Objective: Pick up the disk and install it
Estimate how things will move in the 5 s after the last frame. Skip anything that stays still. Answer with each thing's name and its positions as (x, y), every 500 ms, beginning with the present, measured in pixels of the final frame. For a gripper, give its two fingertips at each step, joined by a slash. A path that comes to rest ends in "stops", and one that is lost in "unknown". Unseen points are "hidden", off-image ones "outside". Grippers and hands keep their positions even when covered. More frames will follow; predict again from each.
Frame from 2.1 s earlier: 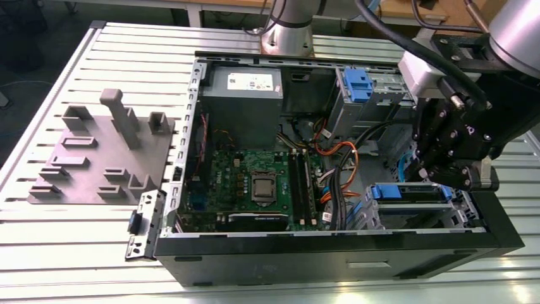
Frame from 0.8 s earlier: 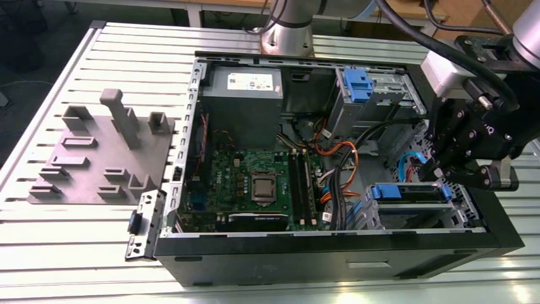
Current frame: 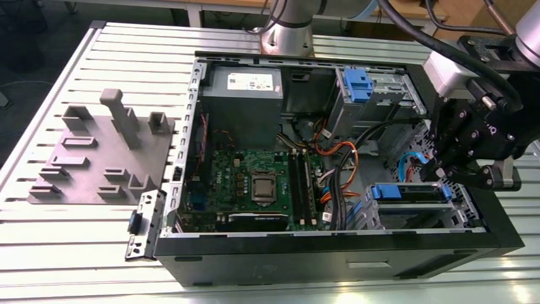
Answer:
gripper: (430, 176)/(430, 177) (431, 176)/(431, 177) (432, 176)/(433, 177) (434, 176)/(434, 176) (435, 172)/(435, 173) (436, 168)/(437, 168) (438, 164)/(438, 164) stops

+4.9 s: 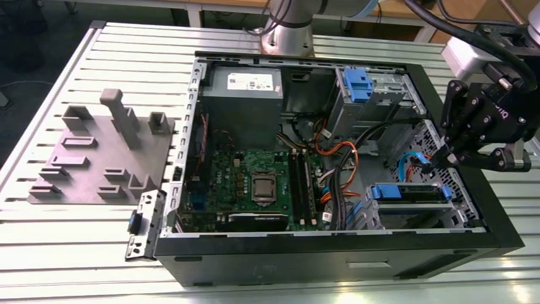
gripper: (441, 163)/(441, 163) (447, 163)/(447, 163) (453, 162)/(453, 163) (453, 160)/(454, 160) (451, 155)/(451, 156) (450, 155)/(450, 155) (446, 153)/(446, 154) (446, 156)/(446, 157) (445, 158)/(445, 158) (441, 156)/(444, 160) (440, 155)/(445, 163)

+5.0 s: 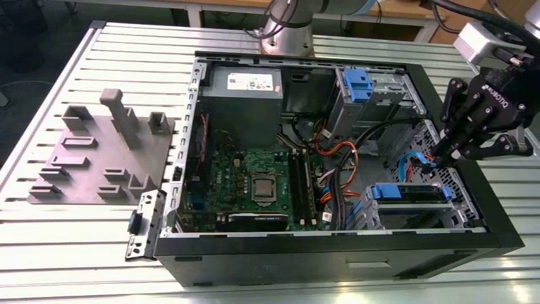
gripper: (440, 155)/(445, 163) (438, 156)/(442, 164) (439, 156)/(444, 164) (437, 158)/(442, 166) (436, 159)/(441, 167) (437, 161)/(440, 165) (438, 161)/(440, 165) (435, 160)/(437, 164) (433, 162)/(435, 166) (436, 167)/(438, 170) (437, 172)/(439, 176)

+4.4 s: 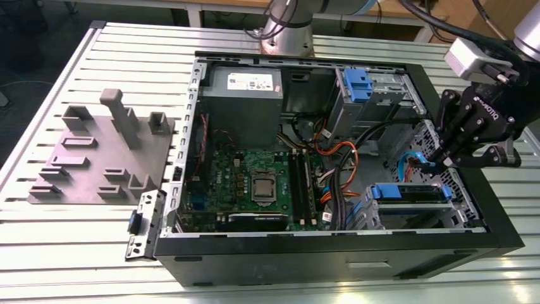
gripper: (435, 165)/(437, 169) (437, 171)/(439, 175) (435, 174)/(437, 177) (435, 177)/(437, 181) (435, 179)/(437, 183) (432, 180)/(434, 184) (430, 181)/(432, 185) stops

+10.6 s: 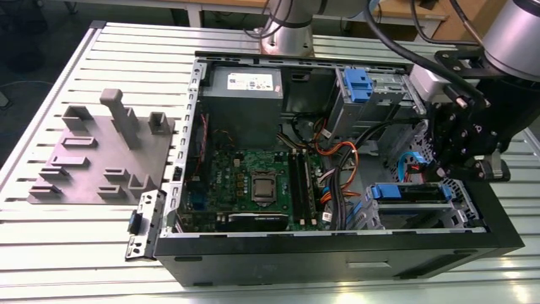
gripper: (433, 178)/(433, 178) (436, 175)/(437, 175) (440, 171)/(440, 172) (442, 169)/(443, 169) (439, 169)/(439, 169) (436, 166)/(437, 166) (434, 164)/(434, 164) (432, 163)/(432, 163) (432, 162)/(433, 163) (430, 160)/(433, 166) (428, 158)/(432, 168)

